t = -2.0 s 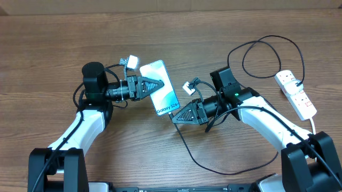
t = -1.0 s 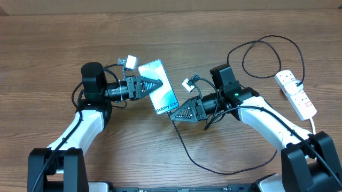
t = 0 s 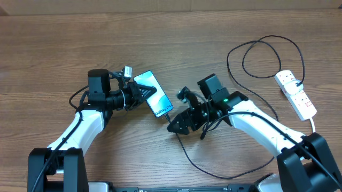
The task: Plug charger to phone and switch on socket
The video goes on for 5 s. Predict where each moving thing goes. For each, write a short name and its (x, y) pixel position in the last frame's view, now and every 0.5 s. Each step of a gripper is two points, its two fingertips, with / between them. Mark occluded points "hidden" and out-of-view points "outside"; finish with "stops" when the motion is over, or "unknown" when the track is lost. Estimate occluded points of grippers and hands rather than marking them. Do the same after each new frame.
blue-screen smartphone: (153, 94) (156, 94) (156, 94) (155, 94) (156, 93) (157, 92) (159, 92) (164, 97) (168, 102) (171, 103) (172, 102)
robot's left gripper: (154, 91)/(154, 91) (156, 92)/(156, 92) (156, 92)/(156, 92) (156, 92)/(156, 92) (157, 90)/(157, 90) (159, 91)/(159, 91) (161, 91)/(161, 91) (164, 93)/(164, 93) (168, 101)/(168, 101) (173, 106)/(173, 106) (174, 104)/(174, 104)
robot's right gripper: (170, 129)/(180, 121) (166, 125)/(174, 119) (170, 125)/(175, 122) (170, 124)/(170, 124) (169, 122)/(169, 122) (169, 122)/(169, 122) (168, 121)/(168, 121) (168, 125)/(171, 123) (174, 108)/(187, 103) (190, 114)/(211, 111) (191, 117)/(212, 115)

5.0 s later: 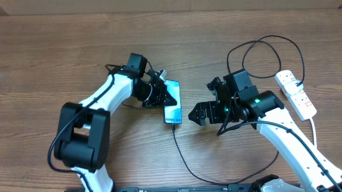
robot's left gripper: (174, 104)/(174, 104) (174, 109)/(174, 109) (173, 109)/(173, 109) (173, 109)/(173, 109) (172, 109)/(172, 109) (169, 104)/(169, 104) (166, 105)/(168, 104) (163, 105)/(170, 103) (161, 105)/(168, 103) (157, 105)/(165, 103) (155, 101)/(164, 99)

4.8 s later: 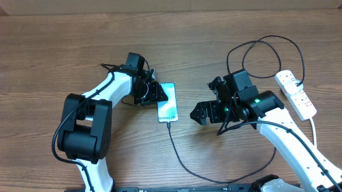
robot's left gripper: (156, 102)/(165, 100) (140, 101)/(158, 97) (102, 83)/(133, 80) (89, 85)/(122, 81) (83, 88)/(117, 83) (41, 119)/(81, 108) (14, 172)/(57, 161) outside/(76, 190) outside outside (30, 149)/(69, 142)

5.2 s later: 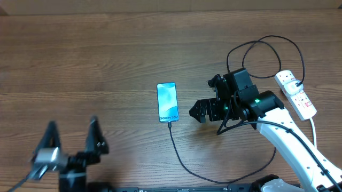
robot's left gripper: (56, 119)/(92, 116) (83, 110)/(112, 108) (89, 114)/(116, 111) (89, 113)/(117, 112) stops
robot's right gripper: (192, 113)/(214, 110) (193, 114)/(215, 111) (195, 113)/(217, 110) (204, 109)/(204, 109) (242, 108)/(242, 108) (278, 110)/(278, 110) (296, 97)/(296, 97) (310, 93)/(310, 93) (308, 91)/(308, 91) stops

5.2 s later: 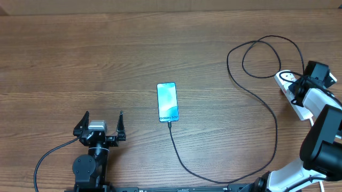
white power strip: (296, 95) (295, 95) (292, 94) (285, 95) (280, 97) stops
white charger adapter: (293, 87) (292, 87) (290, 86) (283, 86) (277, 89) stops
robot's right gripper: (305, 92)/(305, 92) (303, 90)/(303, 90) (302, 90)/(302, 90) (293, 85)/(293, 85) (292, 92)/(292, 92) (289, 91)/(289, 91) (286, 93)/(286, 93) (286, 93)/(286, 93) (285, 94)/(285, 94) (288, 91)/(288, 91) (287, 92)/(287, 92)

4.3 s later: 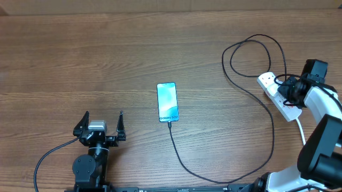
robot's right gripper: (287, 93)/(287, 93) (288, 90)/(288, 90) (286, 93)/(286, 93) (283, 93)/(283, 93) (280, 94)/(280, 94) (280, 94)/(280, 94) (297, 93)/(297, 93) (288, 92)/(288, 92) (285, 95)/(285, 95) (284, 93)/(284, 93) (282, 91)/(282, 91)

